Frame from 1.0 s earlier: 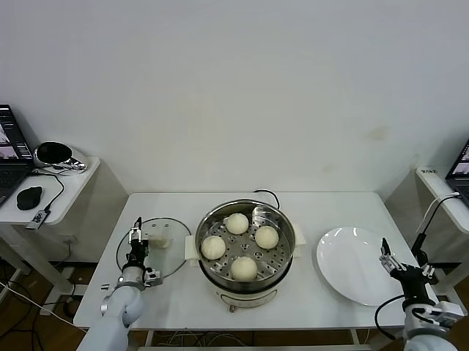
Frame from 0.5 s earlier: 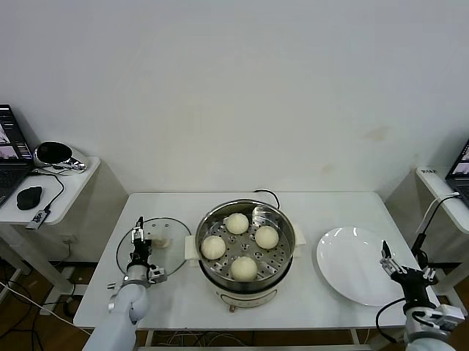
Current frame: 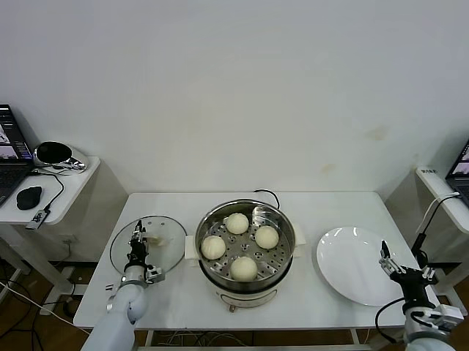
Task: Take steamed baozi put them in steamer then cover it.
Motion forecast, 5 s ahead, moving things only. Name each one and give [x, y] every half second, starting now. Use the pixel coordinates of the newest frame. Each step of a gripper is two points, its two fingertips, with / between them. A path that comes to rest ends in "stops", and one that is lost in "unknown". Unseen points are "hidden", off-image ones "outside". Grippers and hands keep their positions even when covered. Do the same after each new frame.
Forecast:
glass lid with cream handle: [149, 246] [144, 244] [127, 242] [135, 235] [163, 224] [212, 228] [236, 232] [243, 236] [245, 238] stops
robot's left gripper: [140, 217]/[145, 226] [137, 220]/[138, 222] [113, 219]/[114, 221] [103, 208]/[104, 210] [144, 195]/[145, 197] [198, 191]/[199, 193] [234, 198]/[235, 200] [234, 202]/[235, 204] [240, 206]/[240, 208] stops
robot's right gripper: [416, 248]/[384, 239] [417, 246]/[386, 238] [414, 240]/[384, 231] [415, 238]/[384, 229] [415, 242]/[384, 232] [414, 244]/[384, 234] [411, 246]/[381, 236] [407, 248]/[377, 237] [406, 249]/[376, 238] stops

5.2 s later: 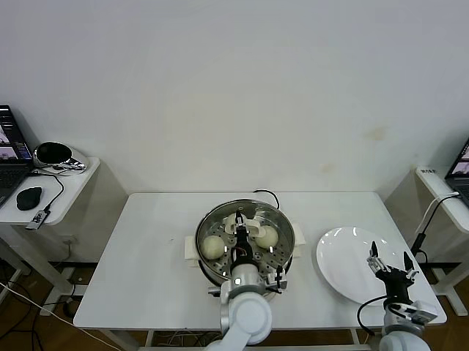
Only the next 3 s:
robot's left gripper: [239, 210]/[239, 212] [242, 206]/[244, 217] [243, 208]/[247, 231] [202, 204]/[218, 226] [152, 223]/[185, 238] [143, 280]/[177, 287] [134, 295]/[167, 297]
robot's right gripper: [404, 251]/[375, 240] [403, 252]/[374, 241] [403, 252]/[373, 242] [389, 253]/[359, 247] [362, 269]/[332, 268] [358, 280]/[329, 283] [361, 284]/[331, 286]

